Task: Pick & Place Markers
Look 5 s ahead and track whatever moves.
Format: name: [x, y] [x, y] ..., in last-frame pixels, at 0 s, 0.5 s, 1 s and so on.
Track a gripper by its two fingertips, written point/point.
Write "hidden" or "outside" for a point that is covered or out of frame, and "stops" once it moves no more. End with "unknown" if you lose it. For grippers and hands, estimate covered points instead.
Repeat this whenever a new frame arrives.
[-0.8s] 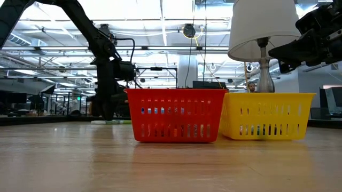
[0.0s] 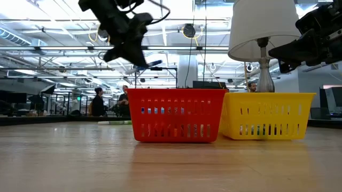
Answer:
blue marker: [144, 67] [161, 90] hidden hidden hidden hidden hidden hidden hidden hidden hidden
green and white marker: [116, 123] [118, 123] [119, 123] [120, 124] [121, 124] [121, 124] [121, 124] [121, 124] [121, 124] [121, 124] [111, 116]
robot's left gripper: [144, 67]/[145, 66] [168, 91]/[169, 90] [165, 92]/[172, 86] [162, 93]/[171, 85] [118, 96]/[124, 95] [114, 110]/[119, 111] [115, 129]/[120, 132] [116, 131]/[120, 133] [117, 131]/[120, 133] [118, 132]/[119, 132] [109, 119]/[110, 119]

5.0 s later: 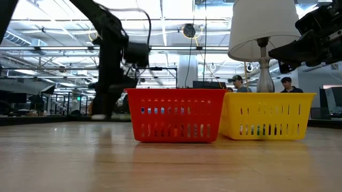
green and white marker: [111, 116] [121, 84] [153, 64] [167, 86] hidden hidden hidden hidden hidden hidden hidden
robot's left gripper: [109, 119]/[110, 119] [116, 86]/[116, 86] [150, 67]/[151, 66] [163, 88]/[165, 87] [159, 93]/[162, 92] [152, 82]/[162, 73] [100, 40]/[101, 32] [100, 46]/[92, 34] [82, 37]/[71, 26] [84, 46]/[71, 38] [85, 50]/[72, 43]

